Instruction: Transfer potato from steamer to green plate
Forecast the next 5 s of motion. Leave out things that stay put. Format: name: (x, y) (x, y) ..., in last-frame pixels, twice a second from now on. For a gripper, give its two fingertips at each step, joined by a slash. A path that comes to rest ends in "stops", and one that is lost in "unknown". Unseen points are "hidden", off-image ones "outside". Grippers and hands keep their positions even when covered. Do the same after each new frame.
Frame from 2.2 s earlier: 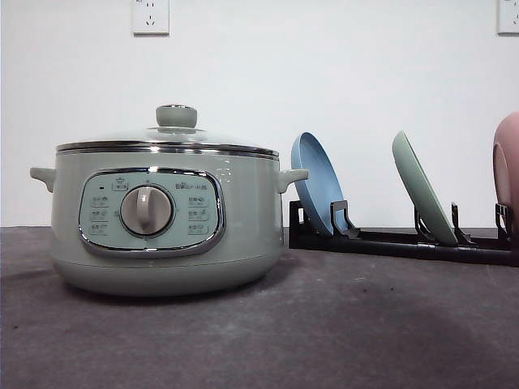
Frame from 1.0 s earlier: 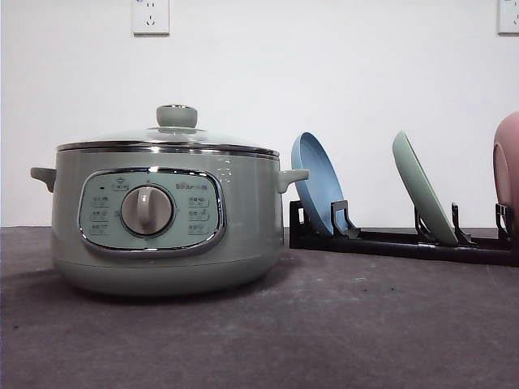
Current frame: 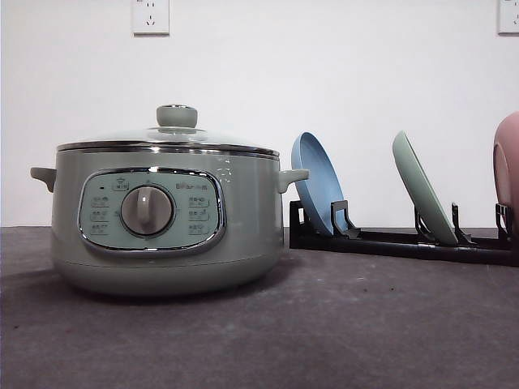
green plate: (424, 189) (424, 189) (424, 189) (424, 189) (424, 189) (424, 189) (424, 189) (423, 175) (409, 120) (406, 40) (428, 109)
right gripper: outside outside (365, 24)/(422, 67) (368, 85)/(423, 111) (381, 114)/(436, 134) (385, 134)/(425, 150) (389, 143)/(409, 146) (389, 128)/(403, 123) (383, 68)/(398, 63) outside outside

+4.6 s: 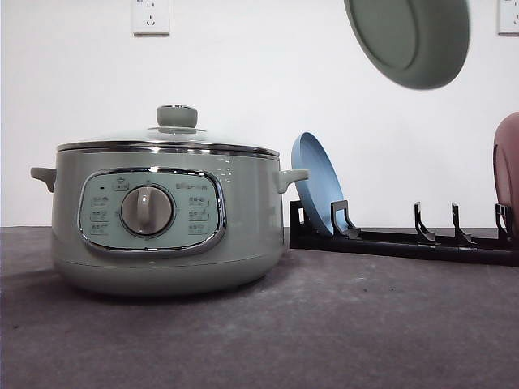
green plate: (407, 24) (433, 130) (451, 231) (436, 291) (429, 316) (428, 321) stops
right gripper: outside outside (440, 212)/(464, 193) (421, 319)/(445, 292) (406, 375)/(445, 328) (355, 275)/(406, 257) (374, 114)/(414, 132) (462, 0)/(485, 19) outside outside outside

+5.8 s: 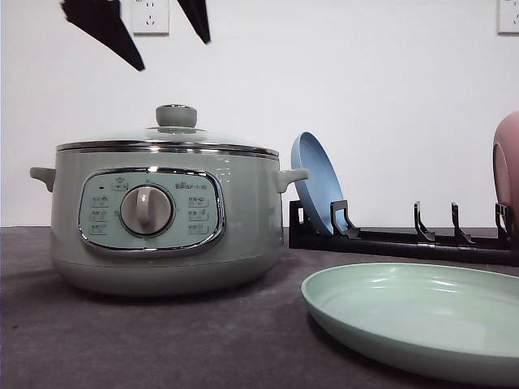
glass lid with knob: (169, 136) (169, 136) (169, 136) (169, 136) (169, 136) (172, 120) (169, 83) (125, 66) (45, 73) (12, 76) (4, 77)
left gripper: (142, 70)/(208, 43) (154, 97)/(217, 82) (157, 112)/(214, 103) (160, 120)/(208, 115) (164, 126)/(203, 124) (166, 106)/(201, 104) (160, 63)/(196, 61) (118, 44)/(153, 46) (36, 53)/(72, 55) (5, 55)/(37, 58) (1, 56)/(26, 58)

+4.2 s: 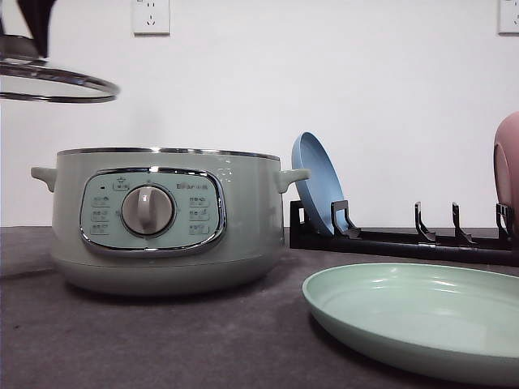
glass lid with knob: (18, 75) (10, 76) (2, 77) (2, 83) (2, 90) (1, 95) (1, 95) (1, 96) (1, 96) (0, 98) (5, 97)
orange-brown potato: hidden hidden hidden hidden hidden hidden hidden hidden hidden (215, 68) (470, 0)
left gripper: (8, 55)/(44, 58) (4, 56)/(33, 58) (0, 56)/(22, 58) (0, 62)/(22, 64) (0, 70)/(22, 72) (0, 75)/(23, 77) (0, 75)/(22, 77) (0, 75)/(22, 77) (0, 75)/(22, 78) (0, 76)/(20, 78) (0, 76)/(27, 78)
right gripper: outside outside (322, 6)/(372, 60) (243, 64)/(291, 101) (178, 129)/(225, 153) (142, 174)/(185, 188) (150, 191)/(187, 199) (159, 195)/(191, 198) (177, 137)/(207, 138) (194, 65)/(225, 66) outside

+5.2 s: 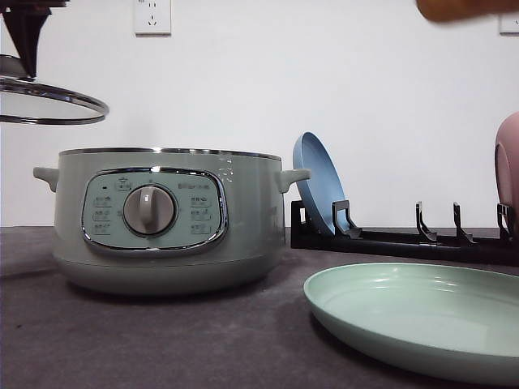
glass lid with knob: (8, 96) (42, 94) (86, 92) (117, 88) (138, 85) (152, 82) (161, 82) (162, 101) (164, 107) (167, 122) (169, 134)
orange-brown potato: (470, 0) (483, 176) (458, 245) (437, 291) (435, 288) stops
left gripper: (0, 75)/(33, 78) (34, 75)/(71, 76) (76, 70)/(114, 72) (113, 65)/(150, 66) (132, 61)/(170, 62) (146, 58)/(184, 58) (154, 57)/(193, 57) (156, 78)/(195, 79) (159, 86)/(197, 87) (162, 103)/(200, 104) (164, 122)/(201, 122)
right gripper: outside (466, 178)/(503, 172) (427, 246)/(470, 243) (405, 291)/(450, 284) (410, 246)/(474, 249) (419, 57)/(482, 80) outside outside outside outside outside

